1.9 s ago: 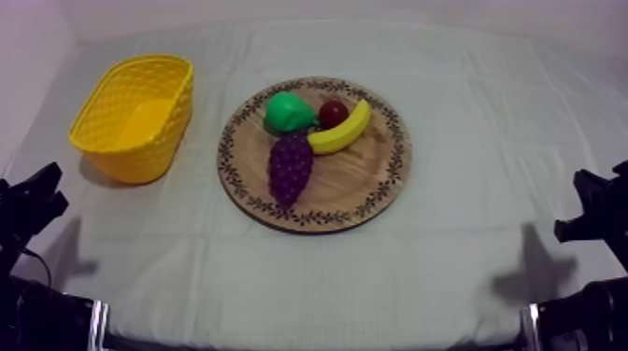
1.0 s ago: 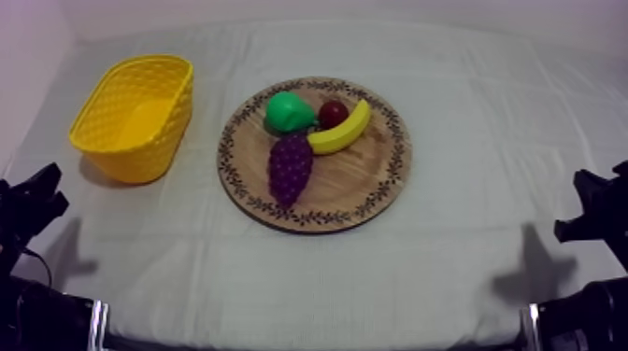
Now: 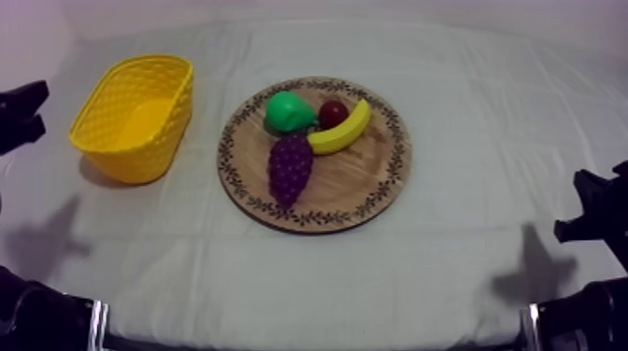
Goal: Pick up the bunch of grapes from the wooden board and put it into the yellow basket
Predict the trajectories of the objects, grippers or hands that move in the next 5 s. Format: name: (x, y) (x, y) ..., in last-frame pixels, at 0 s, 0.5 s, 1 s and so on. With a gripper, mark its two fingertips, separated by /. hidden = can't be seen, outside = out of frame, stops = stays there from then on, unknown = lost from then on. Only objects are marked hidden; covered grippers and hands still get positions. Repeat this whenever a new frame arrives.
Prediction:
robot's left gripper: (46, 100)/(46, 100) (89, 28)/(89, 28) outside (252, 26)/(252, 26) (280, 79)/(280, 79) (272, 116)/(272, 116) (266, 127)/(268, 127) (226, 136)/(291, 144) (227, 148)/(300, 157) (246, 161)/(315, 173) (253, 162)/(317, 177)

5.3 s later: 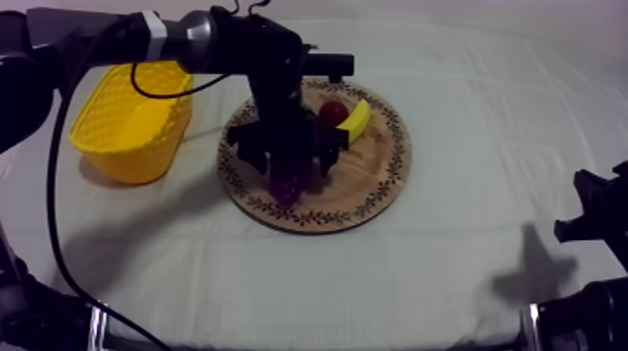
purple bunch of grapes: (290, 169) (293, 173) (292, 169) (264, 147) (187, 114) (104, 94) (97, 84) (126, 106) (139, 115) (149, 118) (148, 118)
robot's left gripper: (259, 162)/(318, 177) (267, 167)/(310, 178) (267, 168)/(310, 179) (246, 144)/(294, 155) (158, 103)/(207, 103) (71, 97)/(113, 88) (78, 87)/(117, 82) (116, 116)/(153, 115) (112, 115)/(161, 114) (110, 113)/(163, 113) (110, 115)/(123, 115)

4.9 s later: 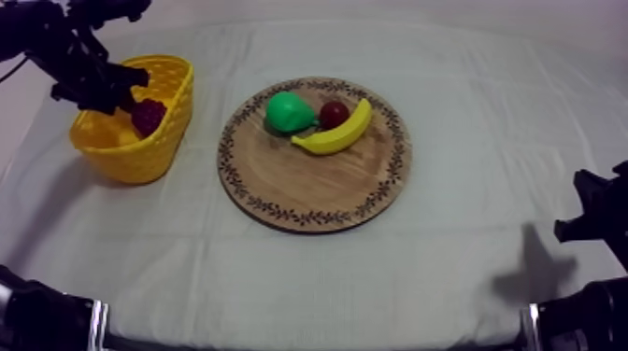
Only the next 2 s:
robot's left gripper: (113, 114)/(133, 114) (84, 129)/(84, 129) (56, 163)/(57, 163) (41, 167)/(41, 167) (51, 179)/(51, 179)

